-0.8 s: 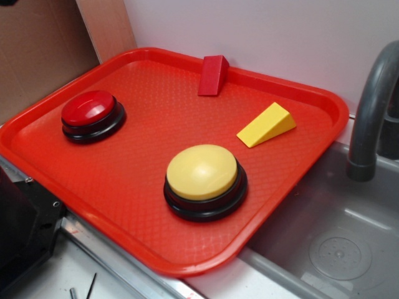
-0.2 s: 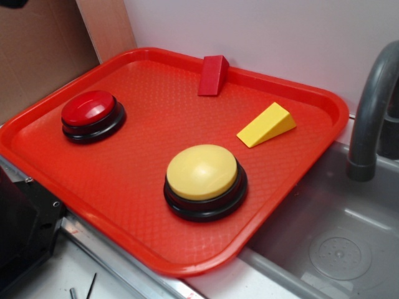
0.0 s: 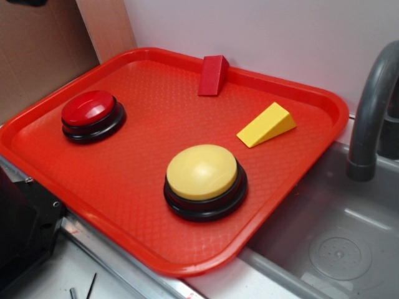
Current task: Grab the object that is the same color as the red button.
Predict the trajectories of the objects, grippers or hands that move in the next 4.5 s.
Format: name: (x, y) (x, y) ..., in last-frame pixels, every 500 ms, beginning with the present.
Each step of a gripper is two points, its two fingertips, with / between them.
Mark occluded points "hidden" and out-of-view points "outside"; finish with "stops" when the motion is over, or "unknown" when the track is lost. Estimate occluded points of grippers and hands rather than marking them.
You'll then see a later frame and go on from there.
red wedge block: (213, 75) (213, 75) (213, 75) (213, 75) (213, 75) (213, 75) (213, 75) (209, 73) (189, 64) (169, 54)
robot's right gripper: outside (41, 3)/(91, 10) (88, 12)/(139, 17) (136, 40)/(183, 43) (157, 61)/(196, 59) (180, 76)/(216, 75) (197, 86)/(233, 88) (198, 83)/(234, 86) (198, 84)/(227, 87) (174, 56)/(203, 63)

